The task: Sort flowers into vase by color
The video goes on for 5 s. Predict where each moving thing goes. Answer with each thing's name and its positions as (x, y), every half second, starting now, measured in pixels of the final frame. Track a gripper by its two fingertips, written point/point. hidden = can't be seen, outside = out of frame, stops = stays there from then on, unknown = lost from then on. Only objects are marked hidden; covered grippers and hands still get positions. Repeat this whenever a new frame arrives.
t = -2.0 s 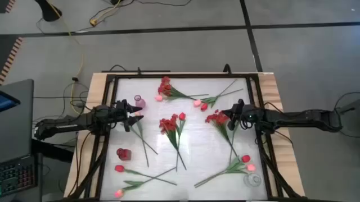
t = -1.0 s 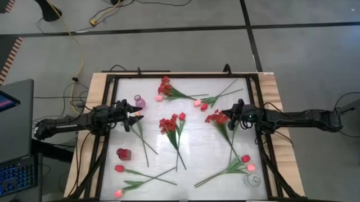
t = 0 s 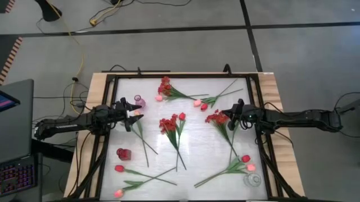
red tulip: (216, 97) (216, 97) (216, 97) (216, 97) (216, 97) (216, 97) (216, 97) (216, 97) (214, 96) (212, 94) (210, 92)
robot's left gripper: (142, 107)/(144, 115) (140, 103)/(143, 109) (138, 102)/(141, 109) (133, 96)/(137, 104) (142, 98)/(146, 106) stops
robot's right gripper: (222, 112)/(223, 111) (220, 108)/(220, 107) (218, 99)/(218, 98) (213, 96)/(214, 94) (221, 93)/(222, 88) (221, 92)/(220, 87) (225, 95)/(223, 91) (224, 95)/(222, 91) (222, 97)/(221, 95) (222, 96)/(222, 96) (216, 93)/(216, 93)

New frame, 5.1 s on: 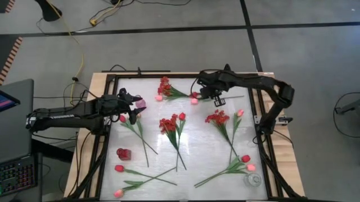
red tulip: (209, 92) (197, 88) (186, 79) (169, 75) (153, 73) (147, 73) (147, 74) (146, 77) (144, 82) (143, 86) (144, 87)
robot's left gripper: (142, 99)/(146, 107) (139, 98)/(143, 105) (128, 99)/(133, 105) (125, 101)/(130, 107) stops
robot's right gripper: (212, 93)/(212, 93) (193, 90)/(193, 90) (174, 83)/(174, 83) (152, 82)/(152, 82) (142, 81)/(142, 81) (141, 82)/(141, 82) (141, 84)/(141, 84) (141, 84)/(141, 84) (140, 88)/(140, 88) (139, 90)/(139, 90) (140, 93)/(140, 91)

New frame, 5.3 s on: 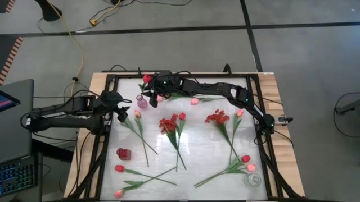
robot's left gripper: (123, 100)/(129, 107) (123, 101)/(129, 107) (125, 104)/(130, 111) (134, 112)/(136, 118) (149, 136)/(149, 142) (158, 143)/(158, 149) (175, 154)/(175, 161) (201, 164)/(201, 171) (214, 171)/(214, 178) stops
robot's right gripper: (141, 94)/(142, 89) (152, 95)/(153, 86) (174, 102)/(176, 94) (181, 109)/(182, 100) (198, 124)/(201, 113) (208, 138)/(213, 129) (211, 145)/(216, 135) (213, 148)/(218, 138) (219, 148)/(225, 138) (224, 146)/(230, 137) (224, 146)/(230, 137)

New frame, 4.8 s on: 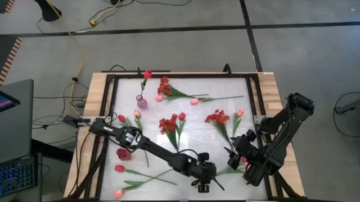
red tulip: (226, 169) (226, 169) (226, 169) (226, 169) (226, 169) (226, 169) (226, 165) (226, 164) (227, 162) (227, 160) (223, 158)
robot's left gripper: (214, 171)/(214, 177) (214, 170)/(214, 176) (213, 171)/(213, 177) (212, 170)/(213, 176) (213, 171)/(213, 177) (211, 170)/(212, 176) (209, 159)/(209, 165) (208, 162)/(209, 168) (208, 166)/(208, 166) (206, 160)/(206, 160) (202, 157)/(202, 157)
robot's right gripper: (224, 146)/(231, 137) (224, 146)/(230, 137) (223, 144)/(230, 135) (223, 144)/(230, 135) (223, 144)/(230, 135) (223, 145)/(230, 135) (223, 145)/(230, 136) (223, 145)/(230, 135) (222, 142)/(229, 133) (222, 136)/(229, 128) (223, 133)/(230, 125)

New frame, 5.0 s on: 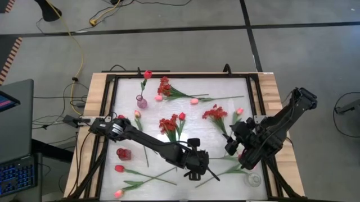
red tulip: (223, 158) (214, 157) (209, 149) (201, 141) (196, 133) (190, 125) (194, 124) (199, 122) (196, 119) (193, 116) (193, 115)
robot's left gripper: (202, 157)/(202, 157) (193, 154)/(193, 154) (182, 148)/(182, 148) (170, 141)/(170, 141) (161, 134)/(161, 134) (160, 136)/(160, 136) (164, 138)/(164, 138) (169, 128)/(169, 128) stops
robot's right gripper: (223, 133)/(230, 125) (223, 133)/(230, 125) (223, 133)/(230, 124) (222, 131)/(229, 122) (221, 132)/(228, 123) (218, 131)/(225, 123) (210, 136)/(216, 127) (197, 134)/(201, 124) (189, 128)/(192, 118) (189, 132)/(190, 122) (190, 131)/(191, 120)

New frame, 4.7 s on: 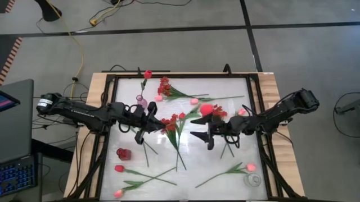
red tulip: (192, 115) (195, 115) (195, 117) (195, 118) (195, 118) (196, 117) (185, 110) (167, 98) (152, 88) (149, 85) (147, 85)
robot's left gripper: (167, 126)/(167, 126) (168, 126)/(168, 126) (168, 127)/(168, 127) (168, 128)/(168, 128) (169, 126)/(169, 126) (169, 122)/(169, 123) (154, 109)/(156, 117) (132, 94)/(136, 99) (131, 94)/(135, 99) (128, 93)/(132, 98) (126, 92)/(130, 97)
robot's right gripper: (190, 132)/(190, 121) (192, 132)/(191, 121) (176, 131)/(177, 118) (175, 128)/(176, 116) (175, 124)/(175, 120) (175, 122)/(175, 121) (171, 112)/(171, 111) (154, 97)/(154, 97) (142, 92)/(142, 91) (141, 89)/(141, 89) (142, 89)/(143, 88)

